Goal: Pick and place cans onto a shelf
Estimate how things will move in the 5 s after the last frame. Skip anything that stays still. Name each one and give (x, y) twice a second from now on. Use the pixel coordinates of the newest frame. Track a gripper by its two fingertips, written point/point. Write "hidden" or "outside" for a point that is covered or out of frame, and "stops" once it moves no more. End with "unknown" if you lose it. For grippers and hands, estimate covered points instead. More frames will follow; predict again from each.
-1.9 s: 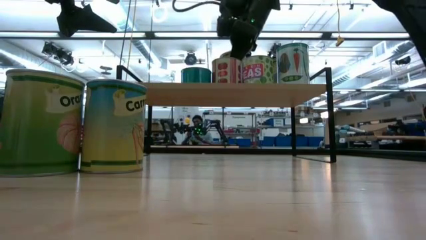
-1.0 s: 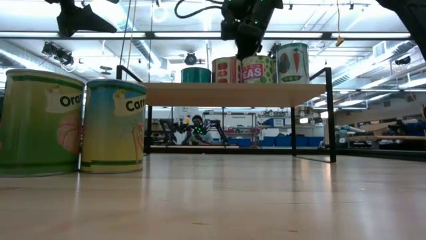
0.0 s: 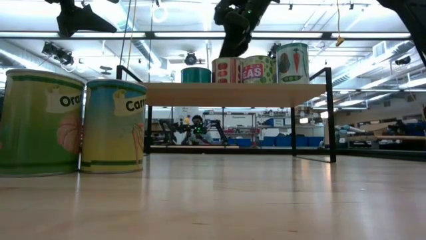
robot's left gripper: (117, 30)/(120, 1) (117, 30)/(120, 1) (117, 30)/(120, 1) (117, 30)/(120, 1) (117, 30)/(119, 1) (119, 25)/outside (114, 26)/outside (112, 26)/outside (99, 15)/outside outside outside
robot's right gripper: (219, 59)/(223, 66) (215, 60)/(220, 66) (226, 66)/(228, 70) (236, 70)/(236, 73) (240, 72)/(240, 74) (230, 66)/(232, 69) (203, 28)/(204, 39) outside/(175, 27) outside/(149, 13) outside/(121, 35) outside/(113, 14)

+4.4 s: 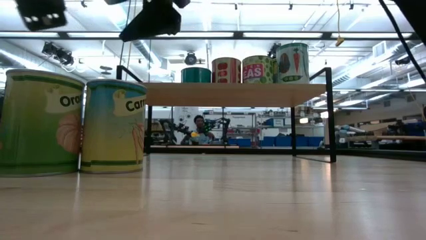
yellow and blue carrots can: (114, 126) (114, 126) (114, 126) (114, 126) (117, 126) (118, 107) (123, 52) (150, 18) (183, 29) (208, 51) (217, 63)
green oranges can: (41, 123) (41, 123) (41, 123) (41, 123) (41, 123) (38, 123) (22, 123) stops
robot's left gripper: (62, 4)/outside outside (7, 10)/outside outside outside outside outside (1, 6)/outside (18, 4)/outside (30, 10)/outside (35, 13)/outside
robot's right gripper: (108, 2)/(123, 38) outside/(115, 8) (88, 22)/(100, 49) (88, 74)/(93, 83) (108, 101)/(109, 103) (107, 96)/(113, 102) (107, 12)/(121, 38) outside/(153, 10) (175, 8)/(187, 19) (199, 39)/(210, 44) (207, 49)/(222, 56)

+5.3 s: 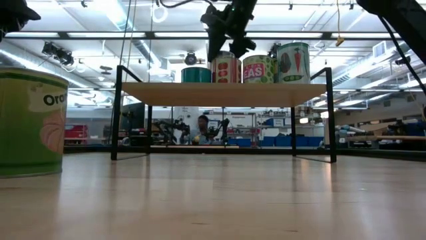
robot's left gripper: (36, 15)/outside (36, 15)/outside (36, 14)/outside (36, 14)/outside (36, 14)/outside (31, 16)/outside (32, 16)/outside (32, 15)/outside (32, 15)/outside (28, 16)/outside (27, 15)/outside
robot's right gripper: (209, 61)/(225, 68) (209, 64)/(226, 71) (210, 65)/(229, 71) (218, 68)/(237, 75) (216, 63)/(235, 70) (213, 58)/(230, 66) (215, 57)/(232, 68) (217, 60)/(236, 69) (219, 60)/(239, 70) (217, 56)/(237, 67) (218, 48)/(233, 61)

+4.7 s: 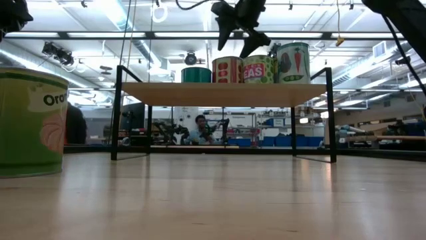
green oranges can: (22, 123) (22, 123) (22, 123) (22, 123) (22, 123) (22, 123) (22, 123) (22, 123) (22, 123) (25, 123) (73, 125)
robot's left gripper: (27, 16)/outside (26, 14)/outside (26, 14)/outside (26, 14)/outside (26, 14)/outside (12, 16)/outside outside outside outside outside (36, 140)/outside
robot's right gripper: (219, 51)/(238, 63) (225, 51)/(233, 61) (222, 57)/(229, 64) (226, 67)/(233, 73) (232, 70)/(239, 75) (214, 45)/(220, 52) (190, 13)/(196, 25) outside outside (131, 5)/(140, 31) (149, 54)/(156, 75)

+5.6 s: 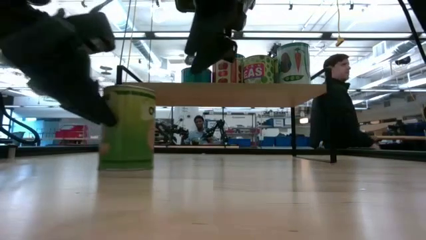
green oranges can: (128, 128) (154, 127) (162, 127) (176, 127) (177, 127) (178, 127) stops
robot's left gripper: (115, 129)/(114, 123) (128, 117)/(124, 102) (127, 112)/(114, 97) (140, 130)/(123, 119) (116, 125)/(74, 96) (99, 113)/(60, 88) (90, 88)/(60, 69) (87, 74)/(62, 51) stops
robot's right gripper: (189, 55)/(193, 73) (176, 36)/(189, 59) (182, 35)/(199, 61) (183, 35)/(200, 61) (214, 34)/(220, 62) (190, 24)/(210, 60) (148, 49)/(180, 74) (148, 69)/(179, 89) (155, 82)/(185, 98) (158, 99)/(189, 113) (151, 122)/(183, 133)

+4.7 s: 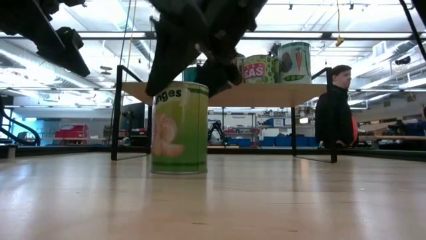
green oranges can: (180, 127) (179, 127) (167, 66) (172, 50) (182, 50) (191, 50) (200, 65) (200, 73) stops
robot's left gripper: (88, 75)/(64, 51) (86, 76)/(65, 51) (77, 78)/(52, 56) (89, 53)/(71, 25) (91, 53)/(78, 24) (91, 53)/(81, 24) (95, 52)/(88, 24) stops
robot's right gripper: (151, 97)/(183, 111) (152, 123)/(181, 133) (144, 72)/(160, 88) (149, 2)/(155, 22) (167, 23)/(171, 35) (182, 44)/(185, 52) (192, 63)/(194, 70) (192, 71)/(194, 77) (193, 71)/(195, 78) (192, 68)/(195, 76) (191, 47)/(196, 59)

